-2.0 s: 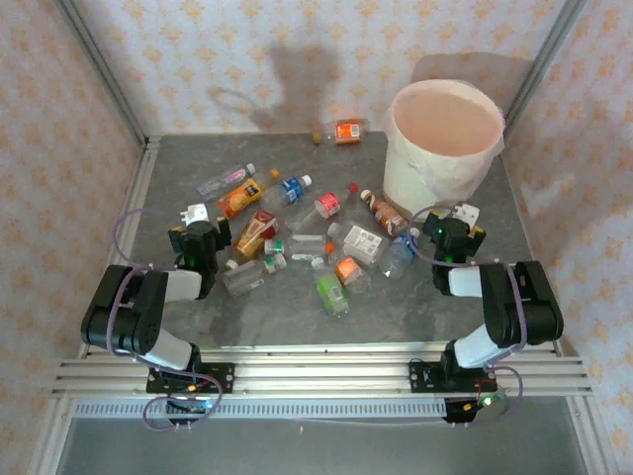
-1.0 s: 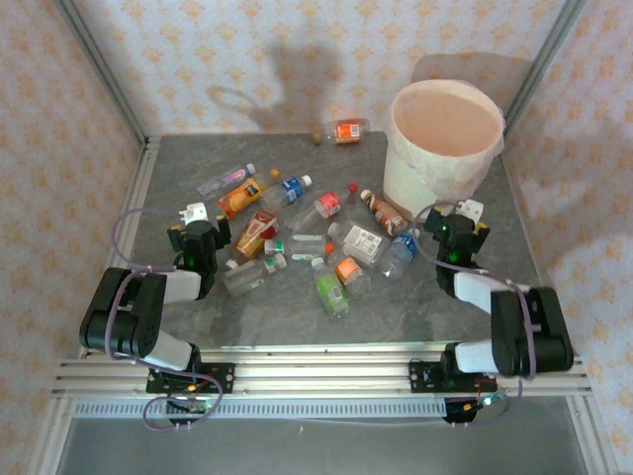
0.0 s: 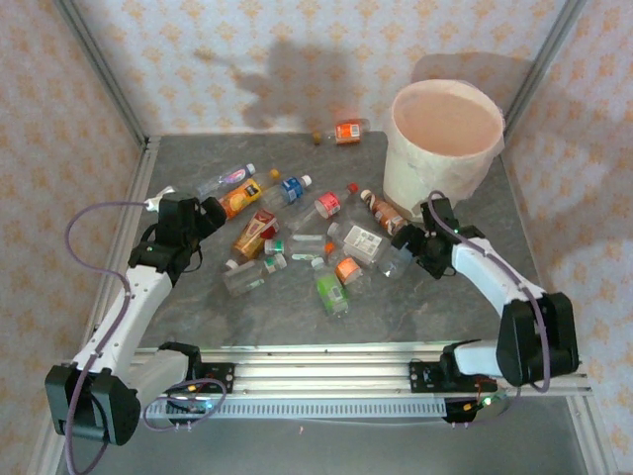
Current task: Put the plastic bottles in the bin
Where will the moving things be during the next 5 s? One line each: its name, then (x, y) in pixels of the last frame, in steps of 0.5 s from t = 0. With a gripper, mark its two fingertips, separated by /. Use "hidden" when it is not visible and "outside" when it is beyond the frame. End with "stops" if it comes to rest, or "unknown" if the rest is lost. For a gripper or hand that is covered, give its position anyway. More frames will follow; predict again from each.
clear bottle with blue label: (400, 254) (407, 259) (424, 241) (424, 180) (411, 101) (428, 99) (416, 115) hidden hidden hidden hidden
robot's left gripper: (182, 229)/(212, 208) (185, 240)/(214, 217) (183, 250)/(211, 225) (189, 248)/(215, 222) (193, 251)/(218, 225) (197, 260)/(224, 235) (198, 266)/(225, 243) (199, 269)/(226, 245) (200, 269)/(228, 245) (203, 265)/(232, 244) (222, 253)/(258, 247)
robot's right gripper: (399, 244)/(425, 264) (399, 255)/(419, 271) (416, 250)/(432, 262) (404, 199)/(419, 205) (384, 106)/(400, 110) (420, 112)/(437, 116) (399, 133)/(416, 138) (394, 132)/(414, 140) (400, 131)/(423, 143) (424, 114)/(456, 131) (392, 153)/(427, 152)

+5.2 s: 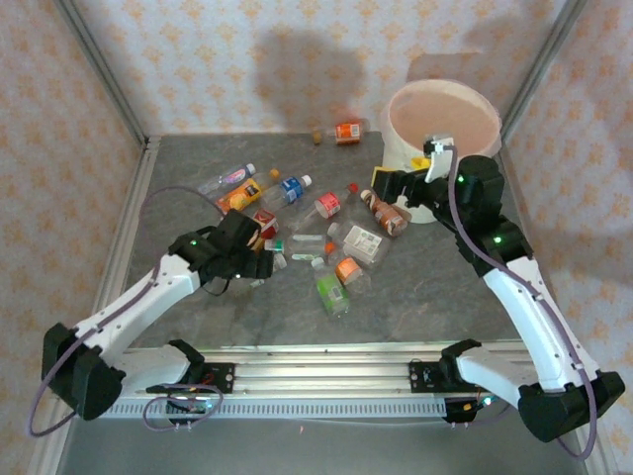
clear square bottle with white cap: (251, 275) (251, 275) (256, 275) (260, 276) (265, 276) (270, 267) (292, 233) (322, 207) (345, 203) (351, 200) (383, 154)
robot's left gripper: (226, 260)/(264, 263) (227, 270)/(263, 273) (245, 273)/(280, 278) (246, 279)/(281, 284) (253, 285)/(286, 293) (257, 288)/(276, 294) (273, 250)/(293, 256) (322, 216)/(339, 225) (337, 212)/(353, 221) (332, 203)/(362, 218) (302, 195)/(338, 204)
robot's right gripper: (378, 169)/(411, 161) (373, 170)/(406, 162) (373, 173)/(406, 166) (373, 173)/(407, 166) (374, 172)/(408, 165) (375, 172)/(409, 165) (365, 168)/(396, 165) (337, 169)/(359, 169) (338, 169)/(349, 173) (346, 163)/(357, 166) (370, 130)/(383, 133)

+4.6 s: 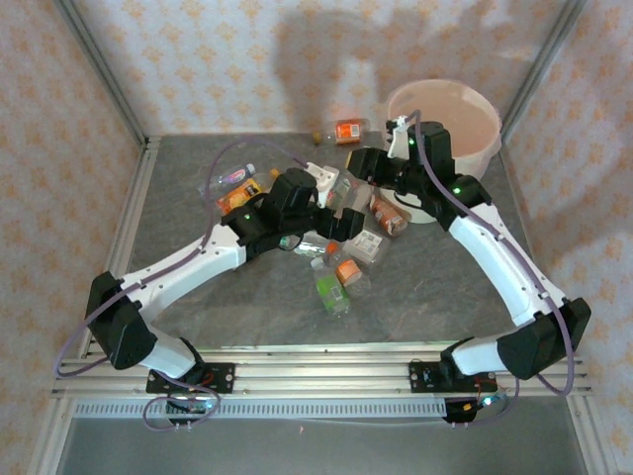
clear square bottle with white cap: (353, 199) (390, 143) (447, 102) (457, 114) hidden hidden (431, 142) stops
robot's left gripper: (329, 202)/(361, 216) (287, 194)/(325, 199) (247, 206)/(287, 200) (240, 209)/(279, 203) (236, 211)/(276, 203) (236, 213)/(275, 204) (231, 221)/(269, 211) (228, 223)/(265, 210) (220, 229)/(254, 212) (221, 231)/(254, 212) (215, 235)/(248, 216)
robot's right gripper: (349, 160)/(360, 164) (385, 113)/(398, 116) (459, 51)/(476, 56) (456, 104)/(472, 107) (431, 145)/(444, 147) (423, 144)/(448, 148) (432, 119)/(469, 126) (428, 131)/(465, 139) (389, 209)/(423, 210) (363, 266)/(394, 264) (321, 299)/(346, 285)

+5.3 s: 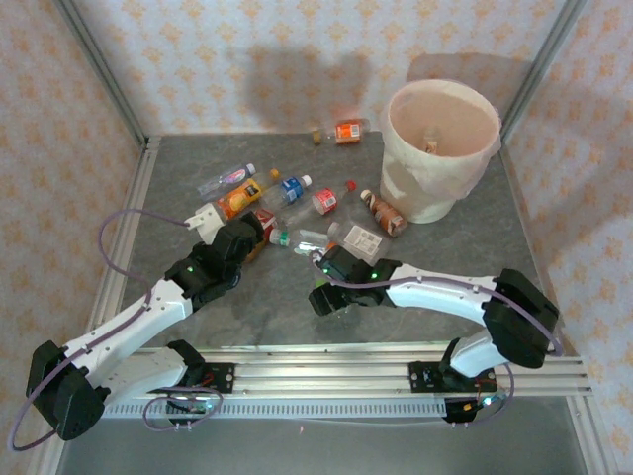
bottle with lime green label: (330, 289) (328, 289) (327, 285) (329, 265) (342, 199) (378, 125) (405, 96) hidden hidden hidden hidden
robot's left gripper: (214, 237)/(246, 217) (213, 241)/(245, 221) (209, 242)/(241, 221) (207, 242)/(238, 221) (210, 244)/(241, 223) (209, 244)/(241, 223) (203, 248)/(233, 224) (194, 254)/(223, 230) (193, 256)/(222, 232) (192, 257)/(222, 233) (197, 257)/(230, 238)
robot's right gripper: (318, 300)/(342, 286) (317, 302)/(341, 287) (321, 295)/(337, 285) (323, 282)/(338, 272) (338, 210)/(356, 204) (368, 133)/(388, 129) (416, 102)/(437, 100) (457, 122)/(476, 119) (459, 133)/(486, 128) (461, 129)/(493, 124) (454, 122)/(494, 119)

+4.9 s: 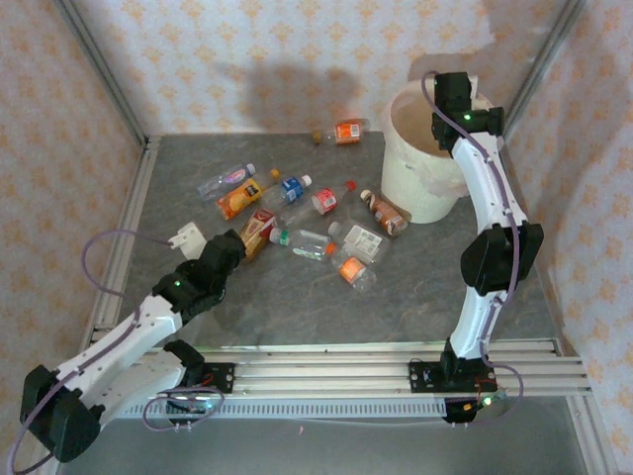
bottle with red and gold label: (253, 237) (253, 237) (253, 237) (253, 237) (256, 241) (267, 235) (293, 215) (328, 194) (346, 196) (351, 198) (360, 188)
robot's left gripper: (196, 258)/(227, 236) (218, 239)/(255, 233) (236, 244)/(271, 250) (232, 238)/(265, 245) (239, 248)/(265, 253) (241, 249)/(262, 252) (276, 233)/(297, 236) (321, 207)/(337, 214) (347, 213)/(357, 223) (348, 213)/(358, 223) (330, 201)/(355, 214)
robot's right gripper: (454, 125)/(494, 121) (431, 116)/(477, 120) (406, 153)/(441, 162) (405, 153)/(440, 163) (406, 155)/(441, 165) (405, 159)/(441, 166) (389, 172)/(420, 176) (365, 169)/(385, 175) (338, 170)/(350, 170) (341, 174)/(348, 170) (350, 169)/(364, 169)

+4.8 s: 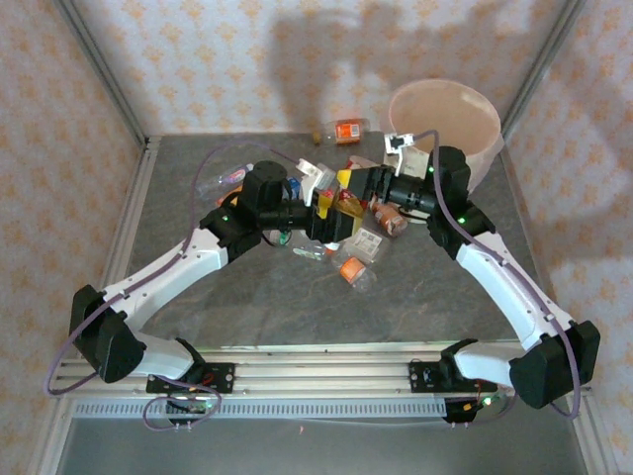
bottle with red and gold label: (351, 199) (373, 172) (411, 132) (450, 91) (444, 134) (434, 154) hidden hidden hidden hidden hidden
robot's left gripper: (343, 207)/(360, 221) (291, 189)/(326, 197) (248, 203)/(287, 202) (234, 211)/(273, 206) (226, 217)/(265, 209) (224, 222)/(262, 214) (223, 224)/(262, 216) (215, 231)/(252, 219) (210, 233)/(246, 219) (210, 238)/(244, 222) (209, 242)/(243, 225)
robot's right gripper: (341, 175)/(352, 172) (369, 143)/(389, 145) (399, 88)/(422, 92) (446, 62)/(472, 66) (427, 120)/(450, 111) (416, 137)/(439, 128) (407, 132)/(439, 122) (412, 109)/(447, 110) (348, 194)/(378, 182) (329, 268)/(359, 257) (327, 277)/(358, 265)

